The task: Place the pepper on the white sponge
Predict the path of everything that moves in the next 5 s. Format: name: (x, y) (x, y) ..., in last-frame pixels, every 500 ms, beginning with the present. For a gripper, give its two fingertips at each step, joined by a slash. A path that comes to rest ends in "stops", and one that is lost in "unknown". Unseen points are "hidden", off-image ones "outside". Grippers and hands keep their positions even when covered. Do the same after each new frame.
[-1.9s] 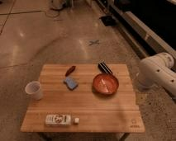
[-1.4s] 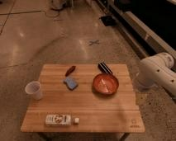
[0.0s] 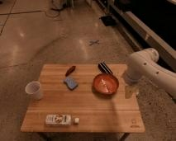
robot's right gripper: (124, 95)/(118, 77) (109, 85)/(102, 69) (100, 77)/(93, 63) (93, 76)/(85, 62) (93, 76)/(85, 62) (88, 73)/(79, 60) (83, 72)/(74, 60) (79, 70)/(67, 60) (75, 71)/(63, 63) (75, 72)/(62, 66) (74, 72)/(64, 68)

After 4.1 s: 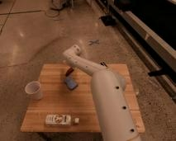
dark red pepper: (70, 71) (70, 71) (70, 71) (69, 71) (70, 72) (70, 73) (70, 76) (67, 82) (67, 83) (68, 83) (68, 82)
robot's right gripper: (75, 71)/(63, 63) (75, 72)/(62, 66) (73, 71)/(65, 68) (70, 68)/(69, 68) (72, 68)/(71, 67) (73, 68)/(72, 68) (69, 76)/(69, 75) (67, 79)/(66, 78) (69, 81)/(64, 78) (75, 83)/(62, 76) (76, 82)/(63, 74)

